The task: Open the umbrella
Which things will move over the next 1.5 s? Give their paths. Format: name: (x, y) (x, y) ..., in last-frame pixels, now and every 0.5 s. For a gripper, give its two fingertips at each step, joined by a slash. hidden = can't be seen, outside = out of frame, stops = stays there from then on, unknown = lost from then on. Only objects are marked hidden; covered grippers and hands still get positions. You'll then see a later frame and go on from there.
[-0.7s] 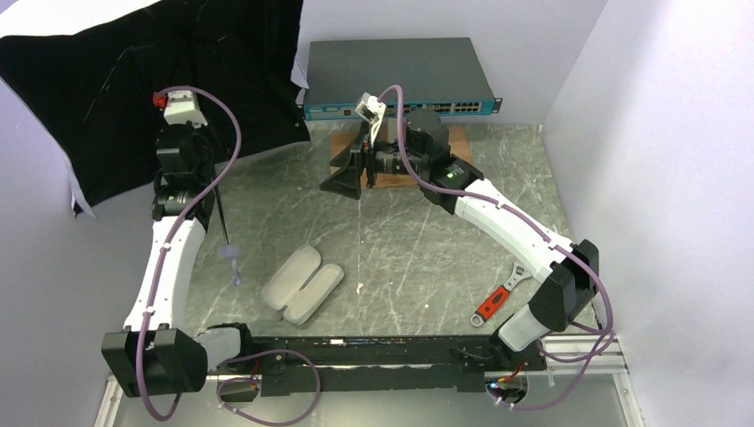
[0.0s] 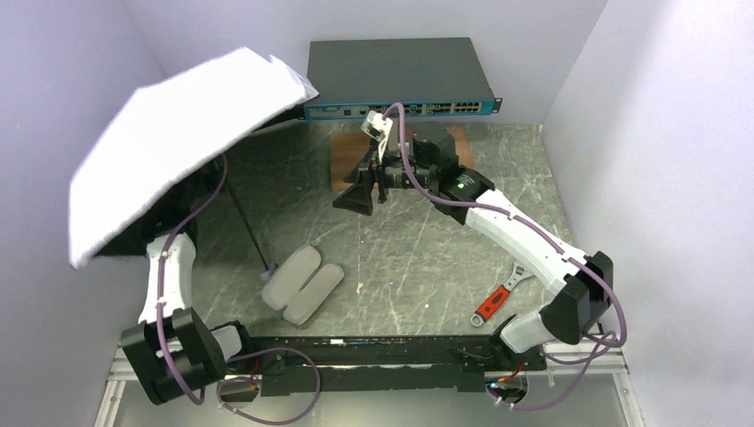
white umbrella with black lining: (186, 156) (180, 192) (160, 207) (181, 195)
robot's left gripper: (187, 170)/(223, 166) (210, 218)/(244, 232) (206, 237)/(237, 258) (186, 233)/(220, 255)
robot's right gripper: (333, 202)/(343, 180) (371, 229)/(382, 200) (420, 244)/(440, 216) (447, 241)/(475, 216)

